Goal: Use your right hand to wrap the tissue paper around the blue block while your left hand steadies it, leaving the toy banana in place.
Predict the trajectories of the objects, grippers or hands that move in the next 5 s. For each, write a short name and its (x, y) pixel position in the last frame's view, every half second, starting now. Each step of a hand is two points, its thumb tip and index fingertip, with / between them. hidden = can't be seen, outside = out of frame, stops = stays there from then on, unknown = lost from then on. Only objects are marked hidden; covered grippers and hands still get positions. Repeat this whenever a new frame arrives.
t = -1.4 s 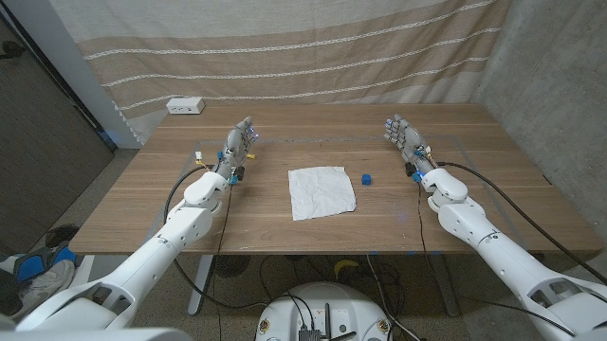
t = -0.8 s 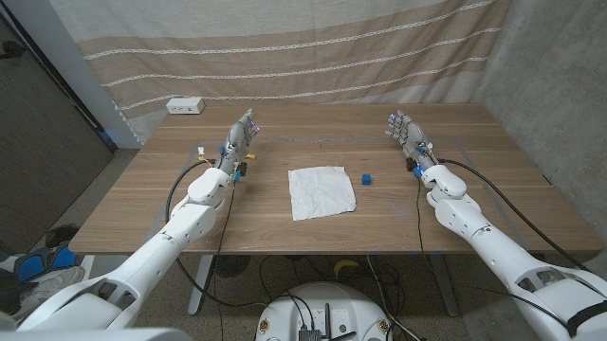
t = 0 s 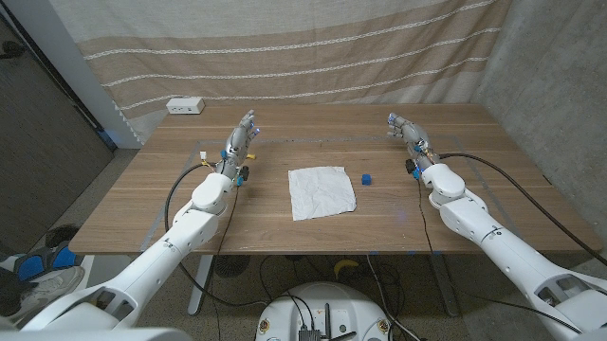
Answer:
right robot hand: (394, 125)/(391, 114) (394, 132)/(390, 120) (395, 138)/(388, 126) (394, 143)/(388, 132) (392, 149)/(386, 139) (384, 155)/(383, 145) (373, 162)/(378, 152) (367, 169)/(373, 158) (363, 173)/(369, 162) (363, 176)/(367, 165) (366, 180)/(367, 169)

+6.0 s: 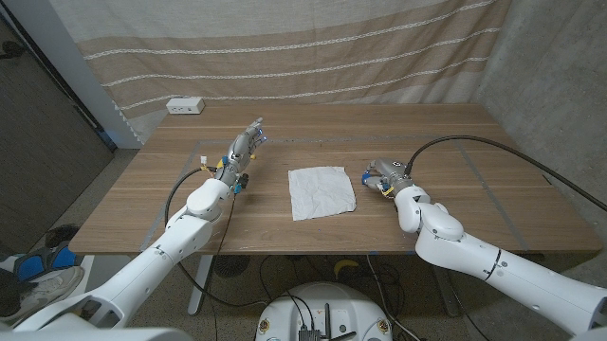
blue block: (366, 179) (365, 179) (364, 177) (362, 173) (358, 170) (350, 168) (343, 169) (335, 170) (327, 172) (321, 175) (317, 178)
right robot hand: (365, 181)/(366, 172) (364, 181)/(366, 173) (363, 178)/(366, 171) (360, 175)/(365, 168) (356, 171)/(360, 165) (349, 171)/(352, 163) (341, 170)/(346, 164) (334, 172)/(337, 165) (325, 174)/(329, 166) (320, 177)/(323, 169) (316, 180)/(318, 172)

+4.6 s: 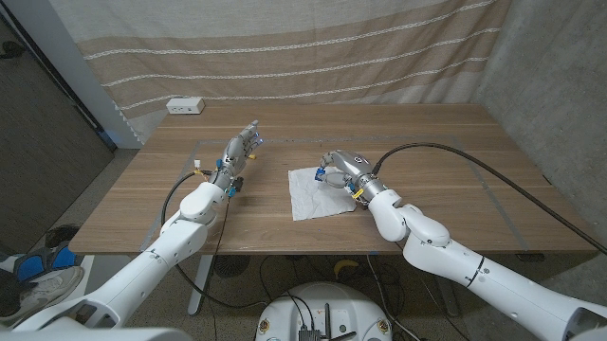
right robot hand: (319, 177)/(322, 170) (316, 181)/(318, 172) (317, 184)/(318, 176) (317, 185)/(318, 178) (317, 187)/(318, 177) (317, 187)/(319, 175) (323, 180)/(326, 168) (330, 178)/(337, 168) (338, 176)/(348, 167) (342, 180)/(351, 173) (345, 181)/(351, 175)

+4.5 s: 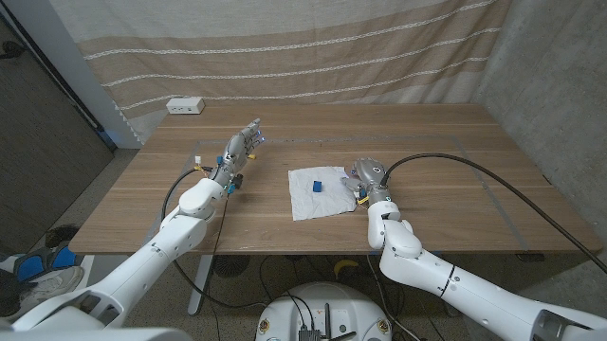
white tissue paper: (321, 192) (323, 192) (325, 191) (322, 192) (327, 188) (332, 184) (331, 183) (327, 183) (323, 184) (320, 186) (317, 187)
right robot hand: (342, 180)/(351, 173) (345, 181)/(351, 175) (348, 182)/(352, 176) (344, 182)/(349, 176) (349, 177)/(352, 171) (349, 169)/(353, 164) (343, 169)/(347, 164) (336, 168)/(340, 162) (328, 167)/(333, 162) (320, 171)/(325, 164) (316, 173)/(321, 166)

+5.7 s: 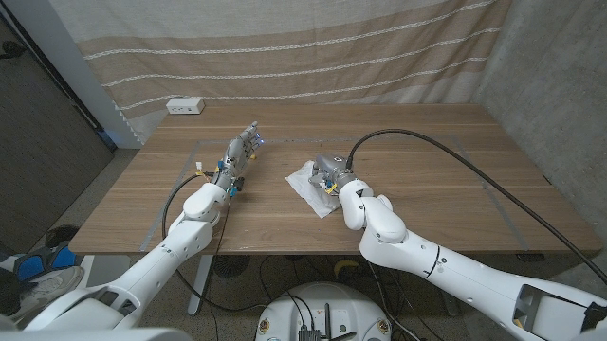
left robot hand: (255, 130)/(257, 121) (255, 131)/(257, 122) (257, 131)/(258, 123) (258, 132)/(260, 123) (261, 132)/(264, 123) (265, 133)/(270, 126) (268, 135)/(275, 128) stops
right robot hand: (309, 180)/(314, 171) (305, 187)/(303, 178) (308, 188)/(299, 174) (313, 178)/(308, 157) (319, 178)/(317, 159) (325, 184)/(322, 168) (333, 194)/(327, 177) (337, 203)/(330, 185) (336, 209)/(331, 192) (334, 214)/(330, 198) (331, 214)/(328, 201)

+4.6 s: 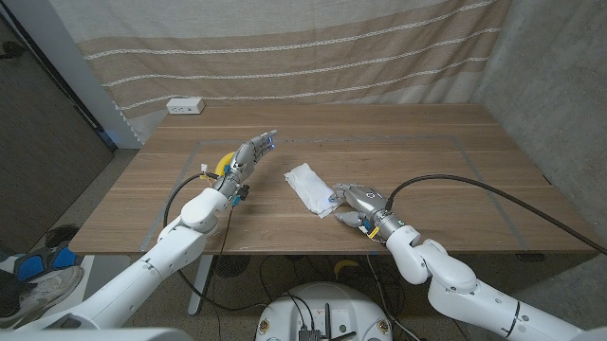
white tissue paper: (313, 189) (313, 189) (312, 189) (308, 189) (308, 187) (307, 182) (303, 179) (299, 176) (295, 174) (293, 171) (293, 170)
left robot hand: (269, 138)/(277, 131) (268, 138)/(275, 130) (266, 138)/(273, 130) (264, 139)/(271, 131) (263, 139)/(270, 132) (263, 140)/(269, 132) (260, 141)/(266, 133) (259, 142)/(264, 134) (258, 144)/(262, 135) (257, 147)/(261, 139) (258, 150)/(263, 142)
right robot hand: (334, 215)/(330, 199) (330, 214)/(328, 201) (326, 210)/(327, 201) (325, 206)/(325, 200) (326, 203)/(327, 198) (325, 193)/(328, 186) (322, 185)/(324, 178) (316, 179)/(317, 172) (311, 174)/(311, 168) (307, 169)/(305, 163) (305, 164)/(303, 158)

